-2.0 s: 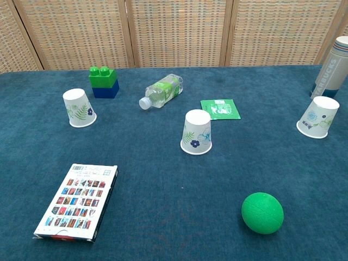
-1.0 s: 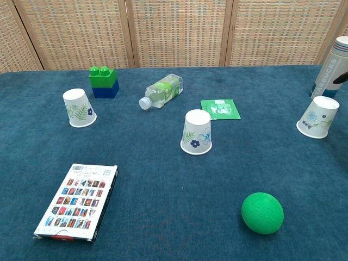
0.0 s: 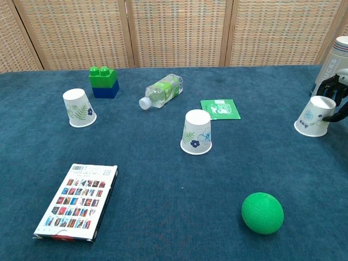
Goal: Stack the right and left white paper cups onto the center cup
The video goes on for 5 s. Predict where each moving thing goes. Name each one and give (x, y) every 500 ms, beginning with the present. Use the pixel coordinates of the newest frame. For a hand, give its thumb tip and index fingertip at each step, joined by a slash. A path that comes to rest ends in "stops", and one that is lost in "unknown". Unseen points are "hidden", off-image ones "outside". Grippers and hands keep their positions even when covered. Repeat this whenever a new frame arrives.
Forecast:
white paper cup with flower print: (315, 116) (292, 97) (242, 80) (193, 96) (196, 102) (198, 99) (198, 106) (197, 129) stops
left robot hand: outside outside outside outside outside outside outside outside outside (39, 109)/(67, 60) (63, 112)/(84, 69)
right robot hand: (323, 120)/(317, 95) (301, 100)/(295, 74) (253, 84)/(245, 54) (202, 98)/(194, 70) (205, 103)/(195, 76) (207, 101)/(196, 74) (209, 105)/(195, 72) (227, 112)/(198, 56) (278, 107)/(247, 42) outside outside

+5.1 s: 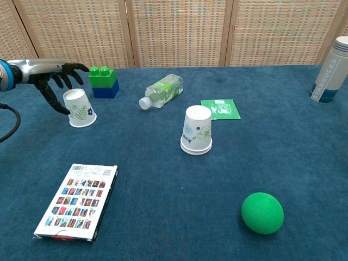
white paper cup with fern print: (79, 108) (79, 108) (82, 99) (98, 73) (146, 66) (180, 83) (185, 89) (190, 97) (190, 104) (190, 107) (191, 109)
left robot hand: (70, 113)/(88, 71) (75, 111)/(88, 84) (79, 101)/(85, 81) (93, 75)/(102, 53) (138, 69)/(156, 43) (174, 86)/(191, 60) (181, 92)/(197, 66) (183, 99)/(203, 73) (161, 87)/(184, 44) (141, 72)/(165, 11) (171, 86)/(194, 31)

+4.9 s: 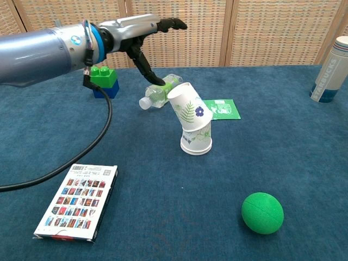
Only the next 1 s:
white paper cup with fern print: (190, 107) (197, 119) (197, 125)
left robot hand: (164, 84)/(186, 28) (196, 97)/(222, 43) (176, 60)/(198, 0)

